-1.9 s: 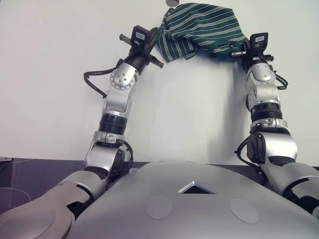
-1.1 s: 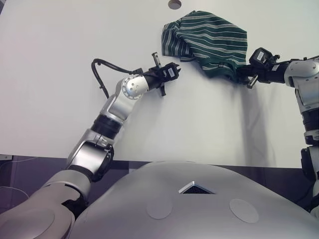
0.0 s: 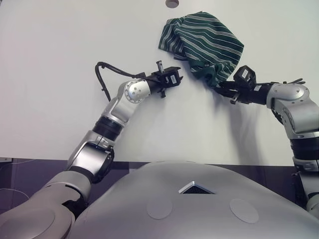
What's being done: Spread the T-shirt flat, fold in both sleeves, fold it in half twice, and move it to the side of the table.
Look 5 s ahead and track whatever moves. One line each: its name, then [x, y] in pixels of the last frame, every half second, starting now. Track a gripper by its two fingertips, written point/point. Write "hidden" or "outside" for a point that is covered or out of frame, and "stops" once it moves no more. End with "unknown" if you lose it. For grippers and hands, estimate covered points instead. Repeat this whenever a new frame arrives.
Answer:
green striped T-shirt: [205, 47] [209, 29] [214, 21] [213, 21] [202, 28] [189, 36] [182, 34] [193, 31] [192, 30] [187, 25] [175, 17]
left gripper: [180, 68]/[183, 77] [173, 48]/[180, 58] [192, 27]/[206, 43] [190, 31]/[199, 38] [172, 30]/[177, 34] [152, 26]/[156, 30] [142, 27]/[144, 30] [153, 41]/[155, 44] [156, 40]/[157, 43] [151, 21]/[152, 24] outside
right gripper: [214, 89]/[218, 84] [237, 15]/[239, 14] outside outside outside outside [197, 48]/[199, 44] [205, 57]/[213, 47] [197, 62]/[203, 54] [209, 28]/[211, 24] outside

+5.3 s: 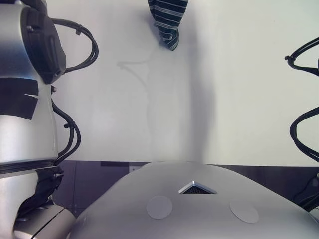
green striped T-shirt: [168, 12] [171, 27] [172, 62] [177, 68] [181, 73] [185, 77] [184, 75] [183, 74] [185, 74] stops
left gripper: outside outside [126, 105]/[126, 107] [125, 100]/[125, 102] [124, 95]/[124, 97] [121, 89]/[121, 91] [111, 79]/[111, 81] [109, 71]/[110, 73] [135, 78]/[135, 80] [146, 89]/[148, 92] [140, 94]/[143, 99]
right gripper: outside outside [227, 99]/[226, 96] [228, 78]/[229, 75] [230, 57]/[231, 54] [230, 44]/[233, 40] [229, 58]/[231, 55] [233, 69]/[235, 66] [240, 79]/[242, 77] [241, 90]/[243, 88] [239, 99]/[243, 95]

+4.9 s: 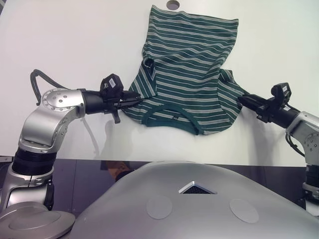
green striped T-shirt: [187, 73] [189, 72] [190, 72] [186, 70] [185, 69] [185, 78] [187, 85] [188, 78] stops
left gripper: [141, 95]/[144, 100] [139, 92]/[141, 96] [137, 89]/[139, 93] [128, 77]/[132, 87] [130, 85]/[129, 99] [135, 105]/[131, 114] [130, 107]/[129, 110] [138, 84]/[138, 86] [140, 107]/[139, 110] [137, 110]/[134, 115] [139, 114]/[137, 118]
right gripper: [238, 100]/[242, 96] [245, 96]/[247, 92] [252, 92]/[253, 89] [223, 95]/[227, 87] [237, 109]/[238, 99] [214, 127]/[212, 119] [215, 125]/[216, 122] [220, 100]/[221, 97] [221, 107]/[221, 104] [221, 110]/[222, 107] [222, 108]/[223, 104]

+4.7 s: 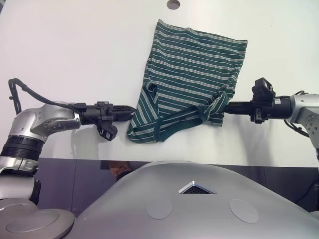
green striped T-shirt: [188, 80] [189, 80] [191, 65] [192, 56] [192, 58] [189, 63] [184, 74] [186, 73] [185, 73] [183, 74] [181, 73]
left gripper: [137, 110]/[133, 117] [141, 117]/[139, 119] [148, 67]/[147, 70] [148, 30]/[150, 33] [152, 38]/[154, 41] [159, 64]/[160, 68] [161, 78]/[161, 81] [167, 84]/[167, 87] [167, 84]/[167, 87] [166, 84]/[166, 87] [157, 76]/[157, 79]
right gripper: [222, 110]/[222, 106] [222, 107]/[223, 103] [227, 68]/[228, 65] [228, 46]/[231, 42] [223, 50]/[226, 45] [215, 61]/[216, 57] [197, 74]/[198, 70] [216, 54]/[218, 50] [198, 62]/[199, 58] [179, 70]/[180, 67] [197, 71]/[197, 68]

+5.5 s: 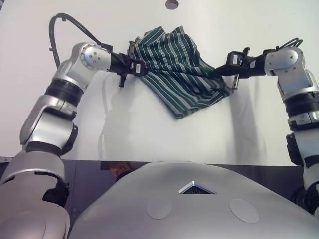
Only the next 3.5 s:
green striped T-shirt: [178, 73] [166, 73] [168, 73] [170, 81] [170, 64] [166, 52] [182, 43] [213, 34]
left gripper: [148, 68]/[148, 71] [135, 79]/[134, 87] [141, 95]/[140, 106] [149, 112]/[149, 115] [145, 70]/[146, 73] [134, 36]/[136, 39] [122, 14]/[126, 15] [125, 0]/[129, 0]
right gripper: [214, 73]/[213, 70] [202, 105]/[204, 97] [203, 112]/[205, 101] [202, 116]/[202, 113] [198, 71]/[199, 68] [184, 42]/[185, 39] [187, 41]/[189, 37] [219, 42]/[221, 38]

